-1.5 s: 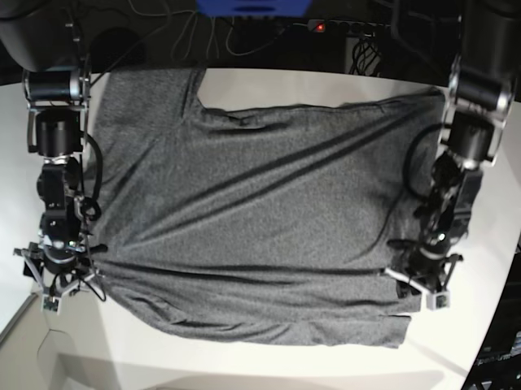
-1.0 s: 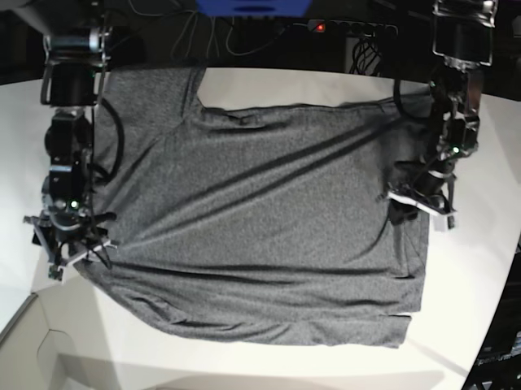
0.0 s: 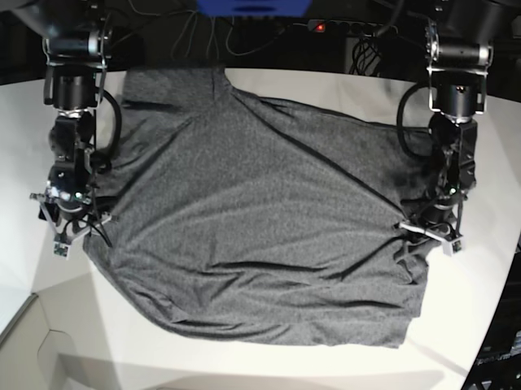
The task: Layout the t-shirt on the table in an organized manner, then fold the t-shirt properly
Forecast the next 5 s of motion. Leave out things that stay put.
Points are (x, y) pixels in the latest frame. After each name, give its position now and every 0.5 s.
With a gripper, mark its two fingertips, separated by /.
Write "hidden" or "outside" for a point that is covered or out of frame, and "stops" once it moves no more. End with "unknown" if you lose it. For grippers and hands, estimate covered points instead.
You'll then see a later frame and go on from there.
grey long-sleeved t-shirt: (256, 214) (253, 219) (250, 224) (247, 229) (247, 225) (247, 224) (247, 224) (247, 224) (247, 224) (249, 226) (252, 229)
robot's left gripper: (419, 229)/(410, 233) (419, 228)/(409, 232) (418, 228)/(409, 232) (417, 241)/(408, 245) (412, 263)/(402, 267) (404, 270)/(393, 274) (371, 231)/(360, 234) (347, 230)/(336, 232) (346, 226)/(336, 228) (346, 224)/(335, 226) (349, 214)/(338, 215)
robot's right gripper: (88, 229)/(63, 221) (128, 192)/(99, 182) (147, 165)/(119, 158) (122, 203)/(97, 194) (118, 192)/(91, 184) (106, 206)/(78, 197) (88, 127)/(60, 117) (117, 93)/(88, 88) (125, 79)/(98, 74) (127, 90)/(126, 90) (143, 172)/(141, 172)

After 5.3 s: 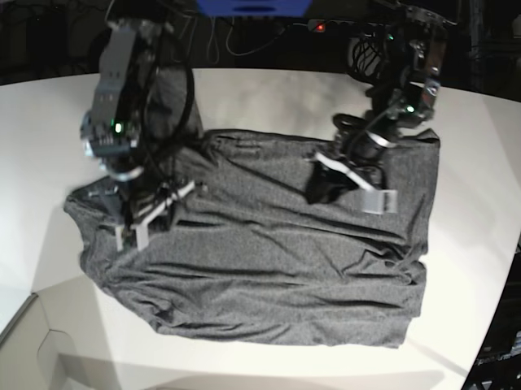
robot's left gripper: (320, 200)/(308, 200) (250, 177)/(238, 173) (201, 129)/(185, 115) (186, 135)/(167, 119) (176, 120)/(175, 119) (215, 163)/(214, 162) (293, 192)/(292, 192) (308, 212)/(307, 212) (335, 227)/(335, 227) (323, 172)/(308, 165) (320, 133)/(299, 120)
robot's right gripper: (166, 223)/(165, 223) (163, 244)/(162, 244) (155, 254)/(154, 254) (155, 252)/(154, 252) (155, 253)/(154, 253) (148, 254)/(147, 254) (140, 239)/(139, 239) (134, 182)/(133, 182) (148, 143)/(147, 143) (137, 151)/(136, 151) (137, 157)/(136, 157)

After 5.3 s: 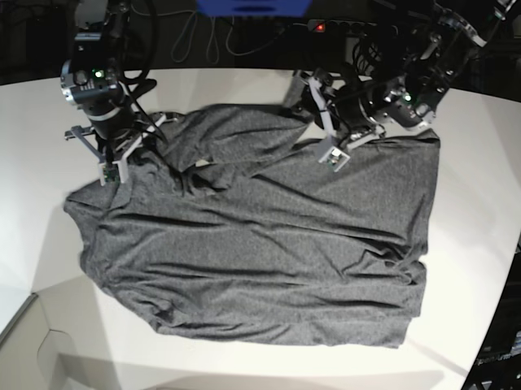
robot's left gripper: (314, 120)/(295, 105) (319, 119)/(299, 105) (326, 116)/(306, 103) (323, 114)/(309, 105) (327, 111)/(313, 103) (319, 108)/(319, 107) (369, 163)/(368, 163) (405, 161)/(405, 161) (440, 135)/(440, 135) (446, 136)/(445, 136) (454, 137)/(453, 137)
robot's right gripper: (138, 157)/(136, 157) (137, 157)/(136, 157) (137, 159)/(136, 159) (137, 160)/(136, 160) (137, 160)/(136, 160) (137, 160)/(136, 160) (137, 159)/(135, 159) (152, 135)/(150, 135) (159, 109)/(157, 109) (157, 91)/(156, 91) (166, 93)/(165, 93)

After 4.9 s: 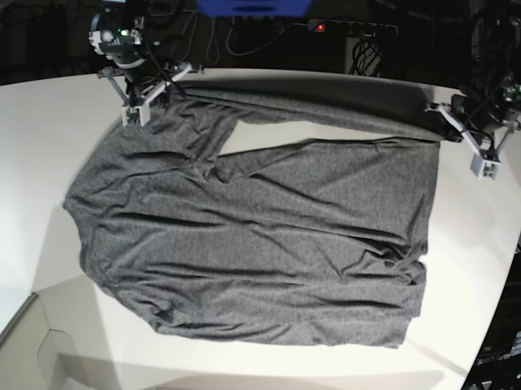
robot's left gripper: (448, 136)/(447, 136) (461, 156)/(460, 156) (436, 146)/(435, 146) (431, 130)/(431, 130) (419, 111)/(419, 110) (422, 102)/(422, 101) (424, 104)/(420, 101) (430, 110)/(417, 102) (432, 112)/(414, 101) (430, 110)/(414, 100) (424, 108)/(417, 103)
robot's right gripper: (166, 92)/(165, 92) (176, 94)/(175, 94) (179, 95)/(177, 95) (176, 95)/(175, 95) (174, 97)/(173, 97) (174, 100)/(173, 100) (179, 104)/(170, 104) (175, 97)/(161, 98) (179, 94)/(156, 95) (180, 91)/(156, 93) (184, 95)/(156, 98)

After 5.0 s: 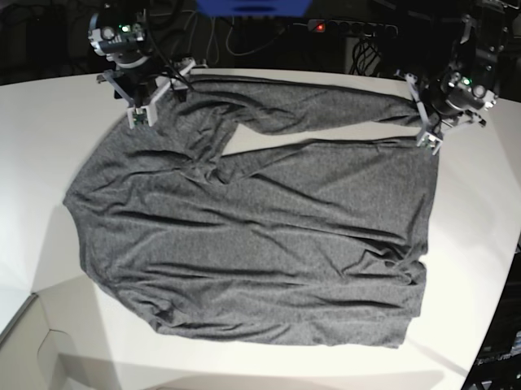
grey long-sleeved t-shirt: (260, 216) (260, 216) (260, 216) (260, 216) (260, 216) (260, 216) (260, 217) (260, 218) (260, 224) (261, 234) (262, 238)
robot's left gripper: (424, 108)/(417, 103) (421, 107)/(420, 107) (423, 111)/(422, 111) (424, 117)/(423, 116) (424, 116)/(423, 115) (424, 116)/(423, 116) (424, 116)/(423, 115) (429, 123)/(427, 123) (442, 137)/(441, 137) (448, 149)/(447, 148) (440, 167)/(439, 166)
robot's right gripper: (184, 95)/(156, 98) (189, 88)/(159, 94) (197, 73)/(169, 90) (217, 58)/(192, 79) (217, 71)/(191, 91) (214, 72)/(192, 88) (203, 80)/(201, 81) (202, 80)/(201, 82) (205, 105)/(204, 107) (215, 146)/(213, 147) (213, 187)/(211, 188)

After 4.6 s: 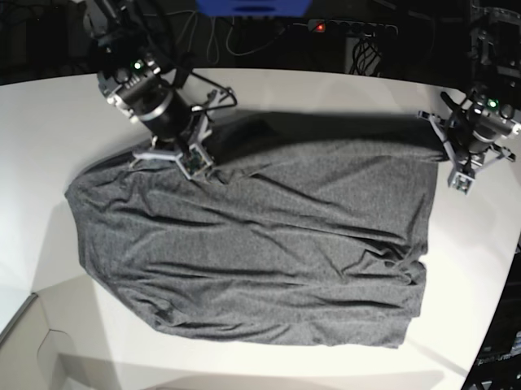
robot's left gripper: (448, 154)/(447, 154) (437, 172)/(436, 172) (441, 188)/(440, 187) (429, 186)/(428, 186) (439, 191)/(419, 180) (460, 194)/(429, 180) (446, 171)/(414, 156) (437, 170)/(411, 157) (439, 166)/(414, 151) (430, 161)/(414, 152) (424, 156)/(423, 156)
robot's right gripper: (214, 157)/(213, 158) (214, 194)/(213, 195) (212, 216)/(210, 217) (210, 214)/(208, 215) (214, 209)/(200, 218) (210, 211)/(188, 223) (212, 194)/(190, 206) (194, 192)/(171, 202) (189, 191)/(167, 200) stops

